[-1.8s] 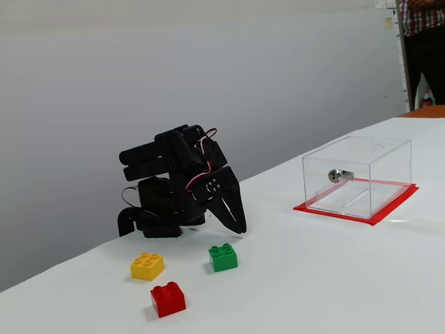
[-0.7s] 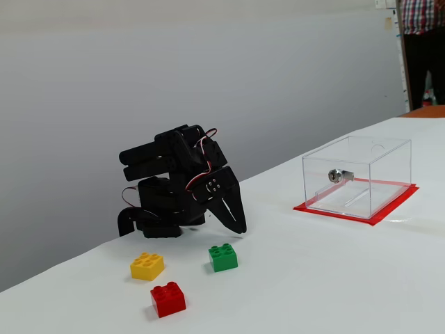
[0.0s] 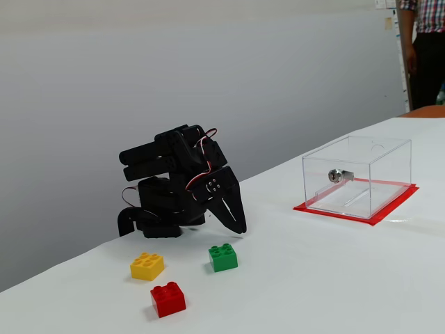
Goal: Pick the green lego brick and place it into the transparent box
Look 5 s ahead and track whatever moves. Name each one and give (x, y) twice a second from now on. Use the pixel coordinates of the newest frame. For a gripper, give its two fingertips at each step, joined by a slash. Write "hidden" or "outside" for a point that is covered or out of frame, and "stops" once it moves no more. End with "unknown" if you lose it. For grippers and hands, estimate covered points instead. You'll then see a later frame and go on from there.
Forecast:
gripper: (243, 232)/(243, 232) (243, 232)/(243, 232) (243, 232)/(243, 232) (244, 229)/(244, 229) (240, 215)/(240, 215) (217, 217)/(217, 217) (221, 223)/(214, 225) (227, 235)/(186, 248) (239, 232)/(199, 246) (243, 246)/(204, 260) (240, 253)/(201, 266)

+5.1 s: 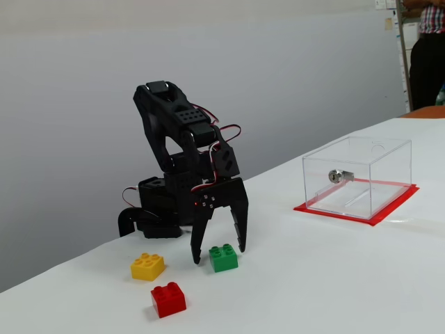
green lego brick: (223, 257) (223, 257) (228, 256) (230, 234) (242, 192) (271, 144) (303, 112) (325, 108) (336, 119) (347, 130) (349, 156)
gripper: (240, 253)/(201, 266) (238, 257)/(198, 270) (240, 259)/(220, 265) (242, 244)/(222, 251) (250, 202)/(231, 210) (282, 140)/(269, 148) (319, 114)/(314, 121) (323, 112)/(327, 117) (328, 119)/(334, 124) (341, 132)/(347, 137) (337, 130)/(352, 140)

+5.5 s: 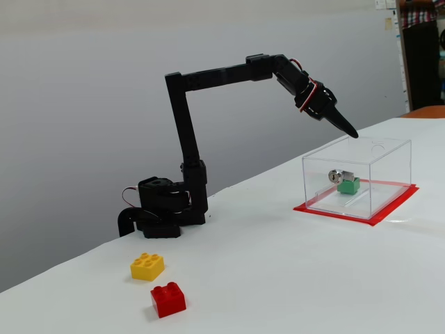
gripper: (337, 130)/(351, 140) (338, 124)/(339, 125) (322, 131)/(322, 132) (295, 142)/(294, 143) (274, 151)/(272, 152) (263, 145)/(262, 146) (257, 212)/(255, 213) (254, 231)/(252, 232) (248, 233)/(246, 234) (240, 234)/(238, 235) (240, 234)/(238, 235)

